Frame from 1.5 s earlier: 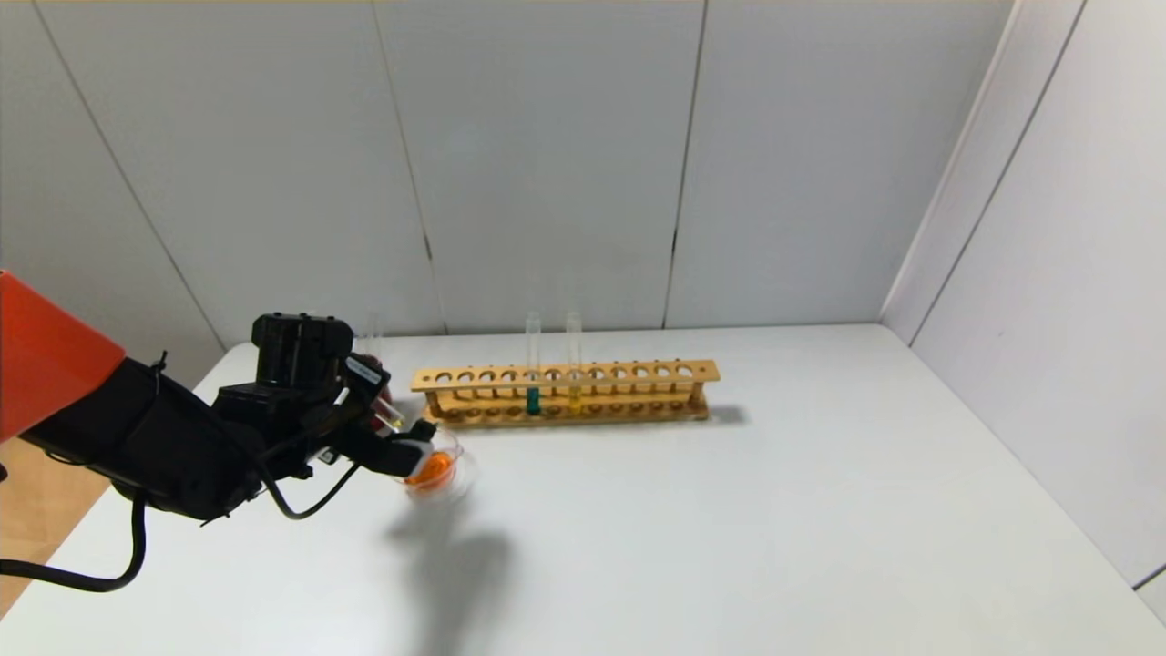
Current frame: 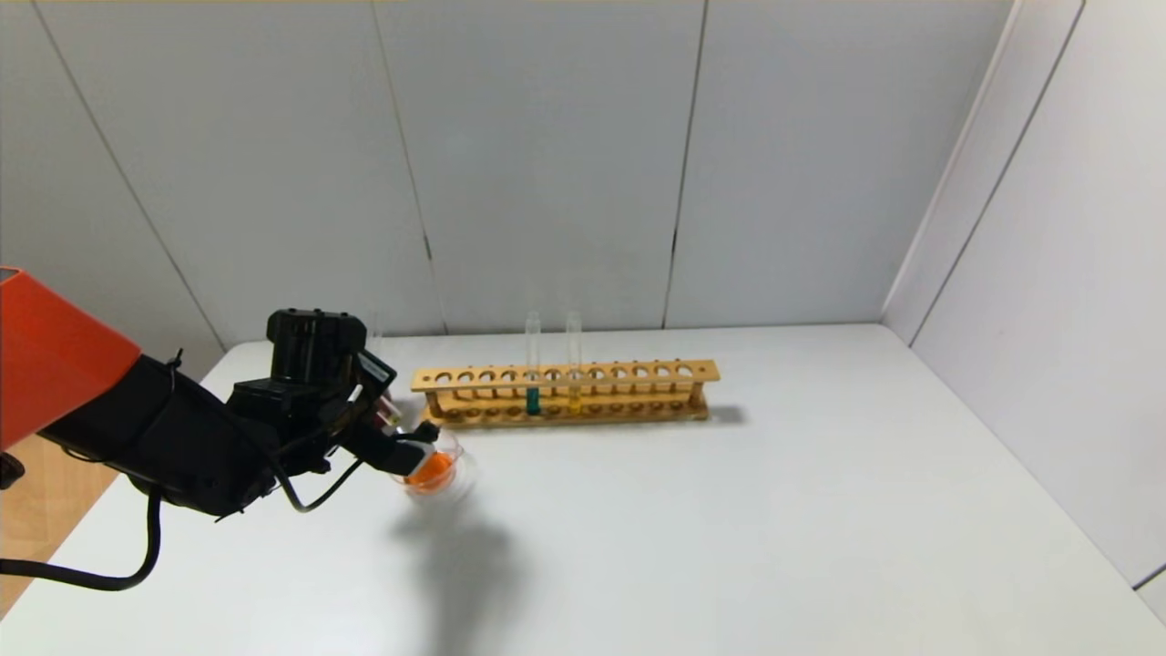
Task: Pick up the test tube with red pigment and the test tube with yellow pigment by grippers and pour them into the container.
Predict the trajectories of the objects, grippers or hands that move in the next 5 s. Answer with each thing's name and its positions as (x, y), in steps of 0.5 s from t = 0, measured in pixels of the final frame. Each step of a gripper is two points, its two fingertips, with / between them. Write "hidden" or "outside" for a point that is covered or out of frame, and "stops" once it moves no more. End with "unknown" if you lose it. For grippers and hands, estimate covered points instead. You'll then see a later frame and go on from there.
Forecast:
test tube with yellow pigment: (397, 419) (399, 419) (401, 419) (401, 417) (401, 414) (411, 376) (378, 356) (342, 337) (317, 318) (323, 302) (331, 320)
robot's left gripper: (374, 385)/(367, 395) (380, 381)/(372, 390) (376, 376)/(368, 384) (379, 373)/(370, 382) (376, 368)/(367, 377) (390, 355)/(386, 366) (371, 333)/(378, 344) (347, 317)/(361, 323) (316, 290)/(330, 293) (322, 279)/(335, 280) (333, 294)/(345, 295)

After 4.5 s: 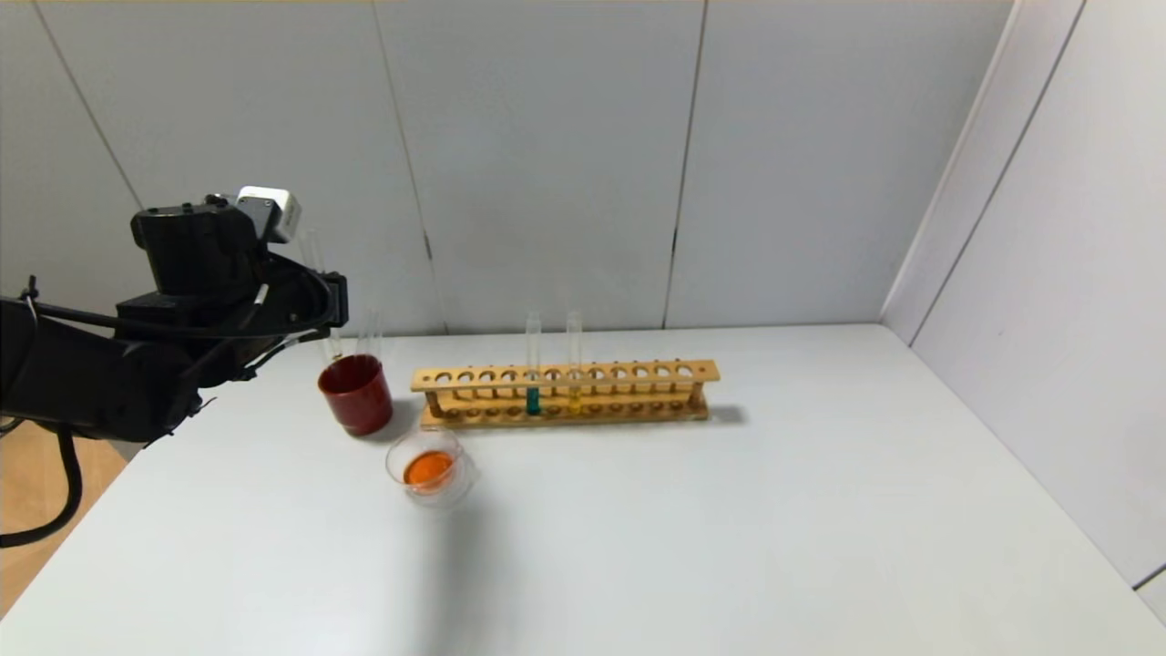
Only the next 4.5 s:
test tube with yellow pigment: (323, 301) (330, 319) (335, 351) (335, 387) stops
robot's left gripper: (322, 278)/(335, 279) (333, 293)/(345, 294) (329, 308)/(361, 310) (296, 291)/(374, 295) (191, 199)/(298, 203) outside outside outside outside outside

